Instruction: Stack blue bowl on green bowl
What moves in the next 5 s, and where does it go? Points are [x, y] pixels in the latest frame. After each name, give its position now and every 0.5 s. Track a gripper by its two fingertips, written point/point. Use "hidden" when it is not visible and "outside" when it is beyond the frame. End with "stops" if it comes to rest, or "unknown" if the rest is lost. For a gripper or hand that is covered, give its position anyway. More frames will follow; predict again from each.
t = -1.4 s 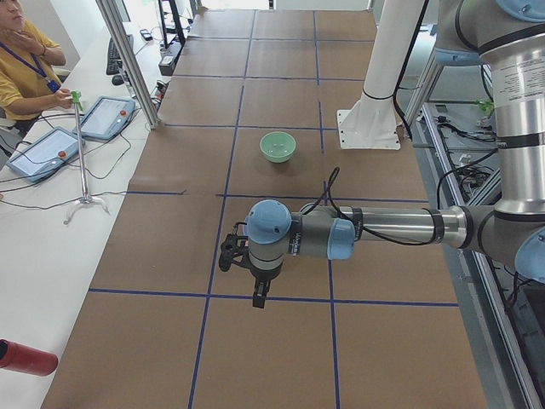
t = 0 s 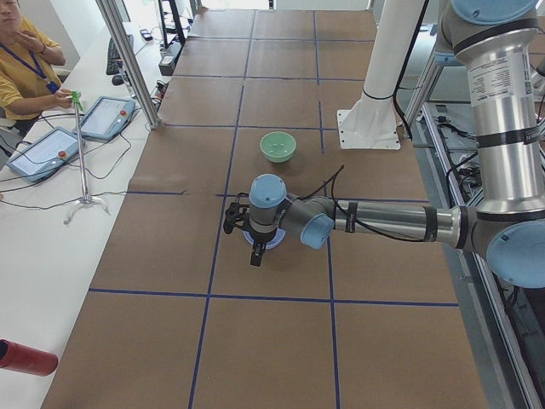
blue bowl: [264, 234] [264, 234] [264, 231] [265, 198] [266, 164] [268, 144] [272, 143] [276, 142] hidden hidden hidden
robot gripper: [255, 265]/[258, 257] [268, 261]/[270, 251] [270, 252]/[271, 248] [271, 216]/[273, 212] [273, 180]/[275, 177] [275, 157]/[279, 154] [279, 156]/[284, 152] [284, 155]/[290, 151] [276, 170]/[279, 165] [262, 192]/[261, 187] [248, 215]/[243, 210]

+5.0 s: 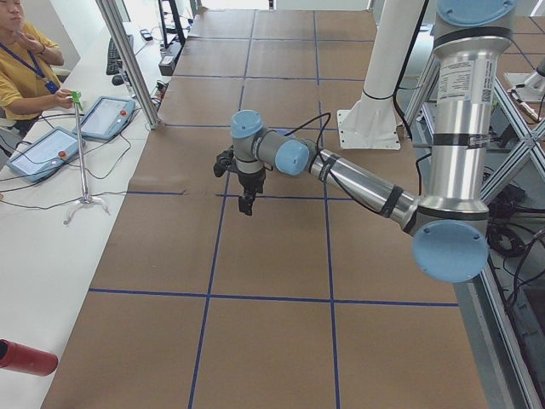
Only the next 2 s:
robot gripper: [248, 216]/[243, 210] [254, 263]/[250, 257] [260, 305]/[257, 299] stops

